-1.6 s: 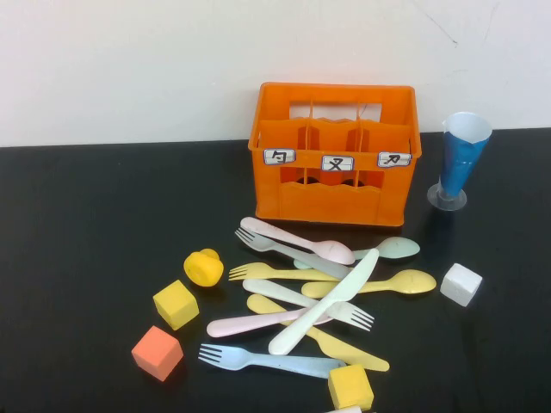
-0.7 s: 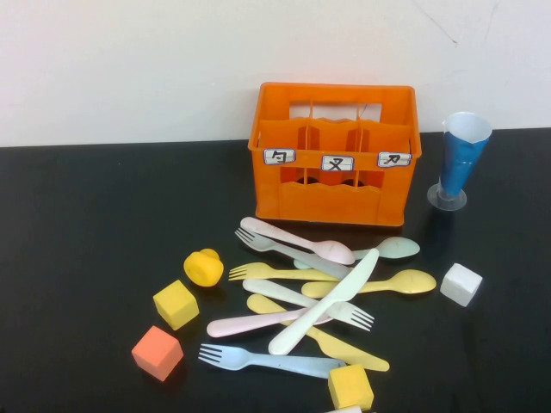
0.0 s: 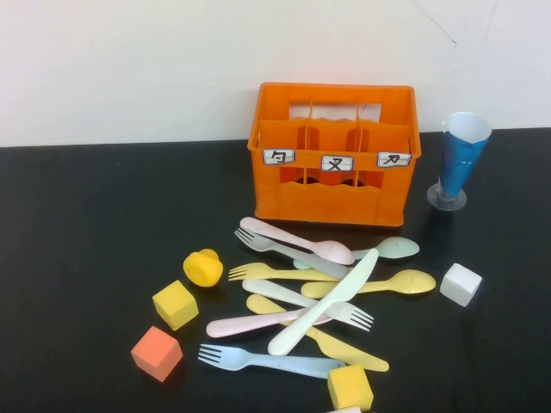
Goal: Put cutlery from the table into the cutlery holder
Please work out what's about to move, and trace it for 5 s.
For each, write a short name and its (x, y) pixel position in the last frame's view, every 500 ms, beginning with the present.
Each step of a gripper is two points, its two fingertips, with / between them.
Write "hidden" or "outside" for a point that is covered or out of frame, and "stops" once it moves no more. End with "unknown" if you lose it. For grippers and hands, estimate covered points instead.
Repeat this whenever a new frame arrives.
light blue plastic fork: (267, 361) (267, 361) (267, 361) (267, 362) (266, 367) (266, 371) (273, 318) (281, 198) (242, 70) (291, 88) (321, 140)
pale green plastic knife: (326, 304) (326, 304) (326, 304) (327, 304) (328, 304) (329, 305) (325, 305) (320, 313) stops
yellow cube: (350, 388) (350, 388) (350, 388) (350, 388) (350, 388) (350, 388) (352, 395) (353, 399) stops
robot's left gripper: outside outside (94, 344)/(95, 345) (218, 343)/(236, 367) (276, 338)/(276, 370) (283, 362)/(281, 392) (283, 379)/(283, 388) (282, 202)/(289, 210) (219, 62)/(229, 60) (323, 57)/(331, 58) (330, 101)/(353, 105)

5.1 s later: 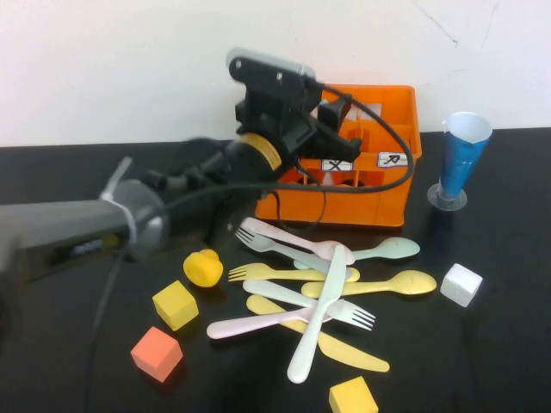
light blue plastic fork: (327, 151) (324, 155) (321, 160) (320, 161) (320, 161) hidden (320, 161) (320, 161) hidden hidden (320, 161)
pale green plastic knife: (320, 313) (320, 313) (320, 313) (325, 317) (321, 309) (349, 232) (399, 75) (390, 117) (375, 137) (368, 144) (368, 144)
robot's left gripper: (331, 96)/(355, 101) (298, 187)/(304, 189) (326, 298)/(354, 314) (331, 316)/(359, 334) (334, 317)/(349, 327) (369, 236)/(385, 247) (402, 39)/(422, 46) (395, 92)/(418, 100) (368, 72)/(372, 74) (253, 239)/(253, 239) (85, 328)/(85, 328)

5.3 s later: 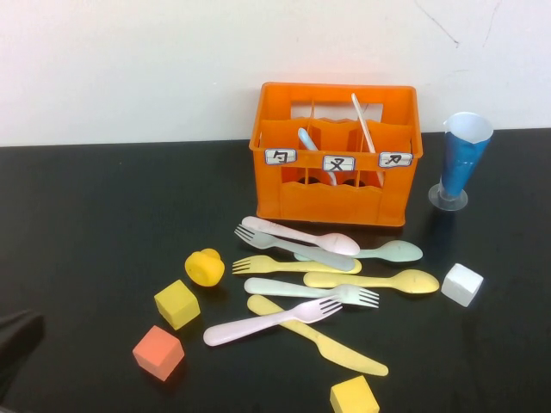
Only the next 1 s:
robot's left gripper: (47, 323)/(47, 323) outside outside

